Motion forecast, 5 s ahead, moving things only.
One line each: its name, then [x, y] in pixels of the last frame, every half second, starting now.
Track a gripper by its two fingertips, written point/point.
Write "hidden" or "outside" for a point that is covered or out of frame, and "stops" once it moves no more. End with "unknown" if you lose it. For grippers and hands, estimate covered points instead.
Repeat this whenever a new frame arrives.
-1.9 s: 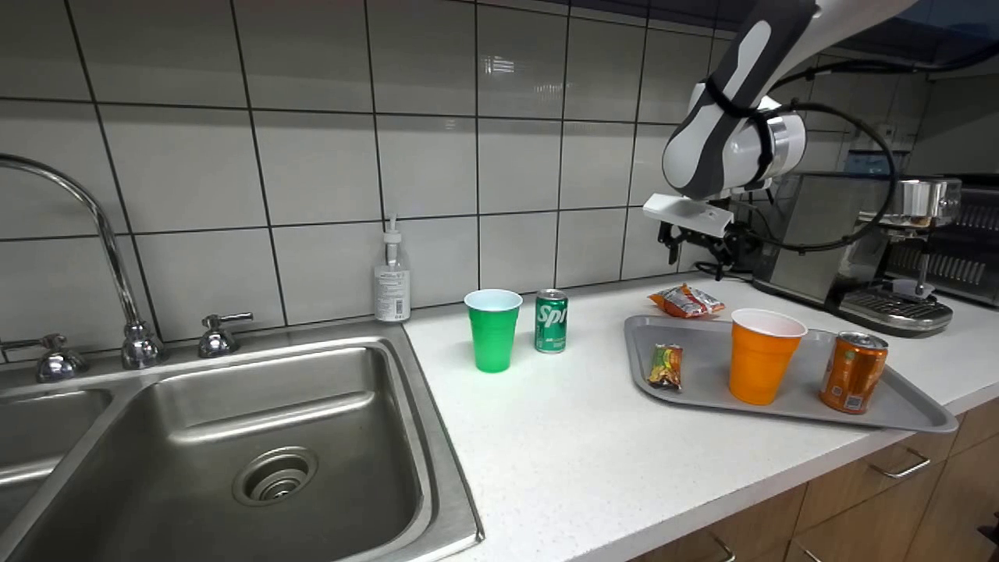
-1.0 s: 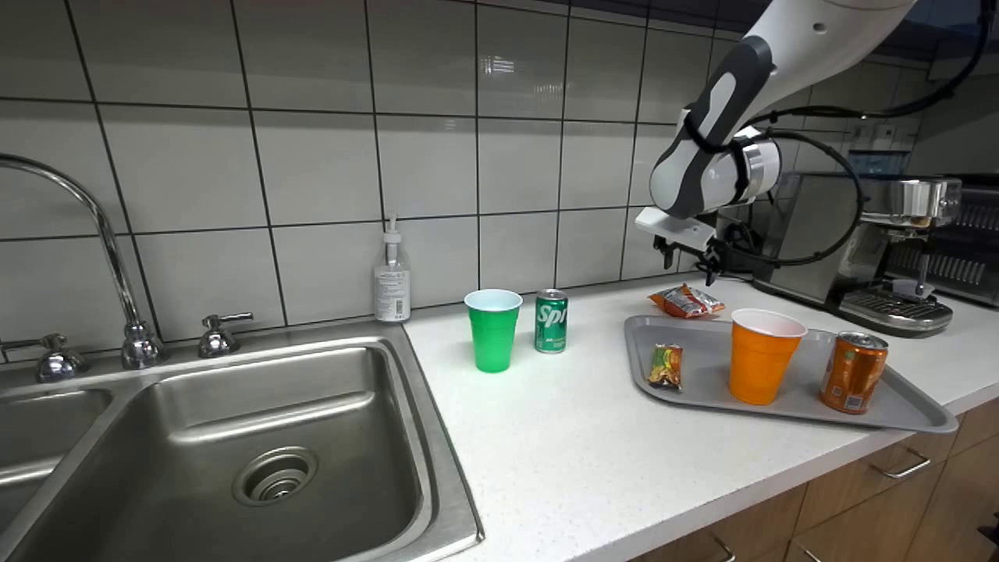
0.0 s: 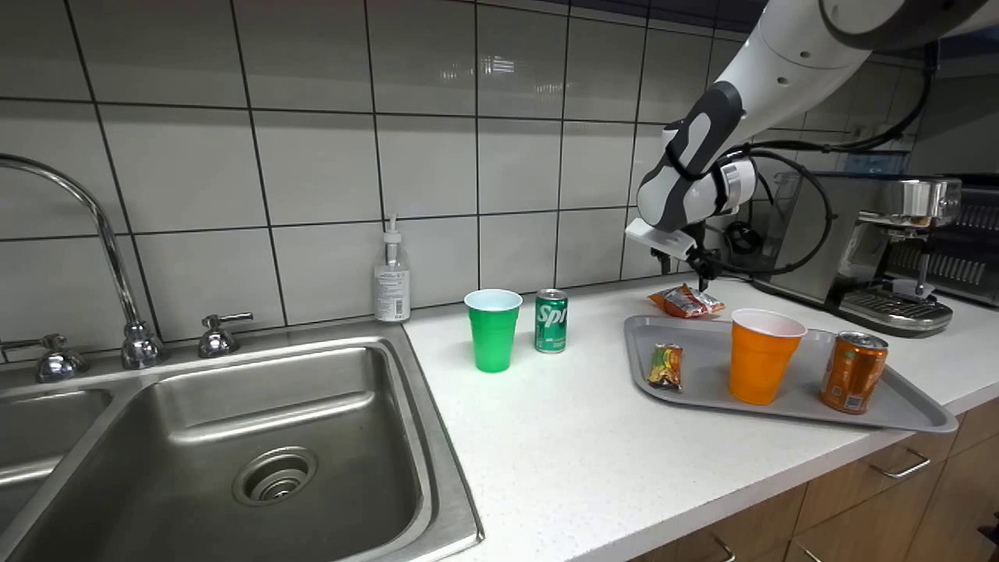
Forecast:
gripper: [704, 289]/[668, 275] [702, 291]/[666, 277] [703, 292]/[668, 279] [698, 293]/[670, 282] [687, 291]/[678, 288] [682, 290]/[682, 290] [681, 289]/[681, 289] [677, 281]/[677, 281] [678, 276]/[678, 276] [683, 272]/[683, 272] [697, 271]/[697, 271]

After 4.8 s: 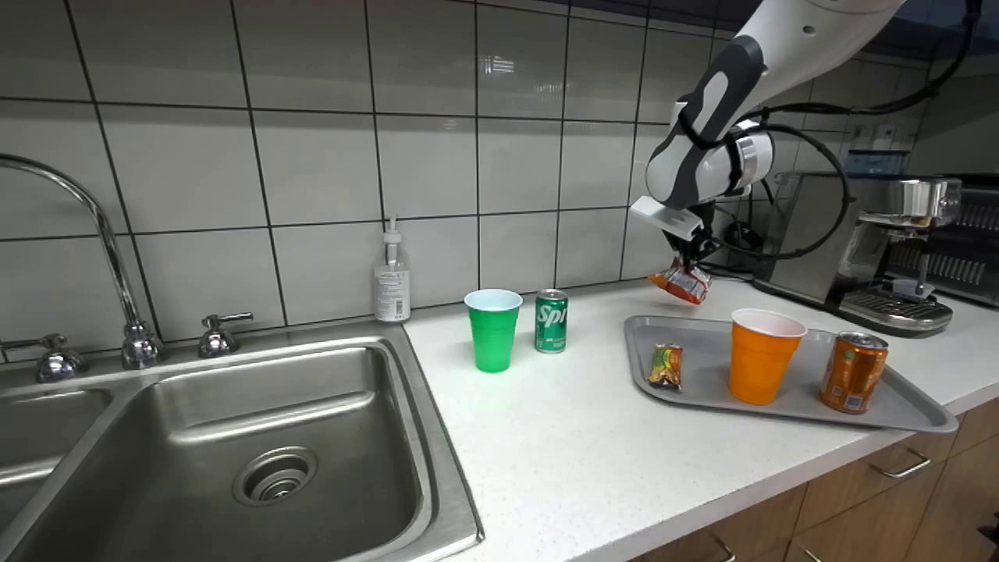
orange snack bag: [682, 283] [698, 287] [712, 294] [723, 303] [729, 314] [733, 326] stops
gripper: [690, 270]/[689, 270] [707, 273]/[707, 273] [720, 279]/[720, 279] [732, 289]/[731, 289] [743, 301]/[742, 301] [748, 311]/[748, 311] [761, 315]/[740, 310] [772, 304]/[724, 294] [762, 291]/[711, 282] [751, 282]/[699, 274] [741, 278]/[688, 271]

